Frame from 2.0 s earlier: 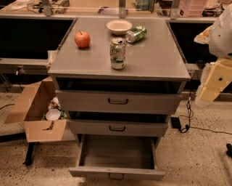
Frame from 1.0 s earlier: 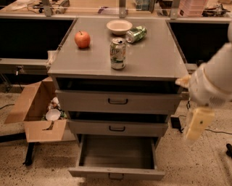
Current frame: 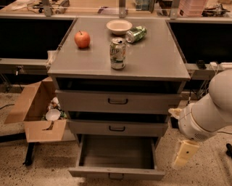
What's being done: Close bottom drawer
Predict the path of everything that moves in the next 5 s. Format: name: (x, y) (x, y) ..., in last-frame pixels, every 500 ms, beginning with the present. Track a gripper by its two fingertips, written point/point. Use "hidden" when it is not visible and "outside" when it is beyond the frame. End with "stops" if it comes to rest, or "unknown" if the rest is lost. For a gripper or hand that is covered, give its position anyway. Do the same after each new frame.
white robot gripper with yellow fingers: (169, 111)/(176, 167) (160, 119)/(165, 170) (151, 126)/(153, 174) (145, 137)/(146, 182) (142, 142)/(143, 185) (138, 153)/(138, 185) (132, 169)/(133, 185) (132, 180)/(134, 185) (132, 184)/(135, 185) stops

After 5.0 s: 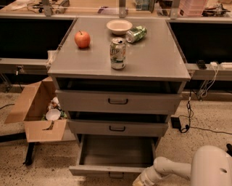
gray drawer with black handle: (117, 153) (117, 152) (117, 150) (117, 149) (117, 147) (117, 147) (117, 146) (117, 144) (117, 143) (117, 141) (117, 139)
white robot gripper with yellow fingers: (133, 184)/(137, 185) (133, 183)/(138, 185) (134, 179)/(139, 184) (136, 176)/(140, 181) (136, 174)/(141, 179) (135, 173)/(140, 178) (133, 173)/(138, 178) (134, 168)/(139, 174) (134, 165)/(139, 171) (135, 162)/(139, 168) (134, 159)/(138, 165)

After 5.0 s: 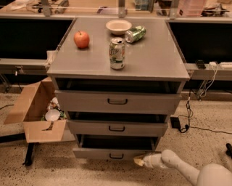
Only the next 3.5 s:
gray drawer with black handle: (117, 139) (117, 138) (117, 137) (118, 136) (118, 136) stops
white robot gripper with yellow fingers: (134, 159)/(138, 165) (134, 157)/(139, 163) (135, 155)/(139, 161) (134, 154)/(138, 160) (130, 153)/(135, 159) (131, 152)/(136, 158) (132, 151)/(137, 157) (133, 151)/(138, 157)

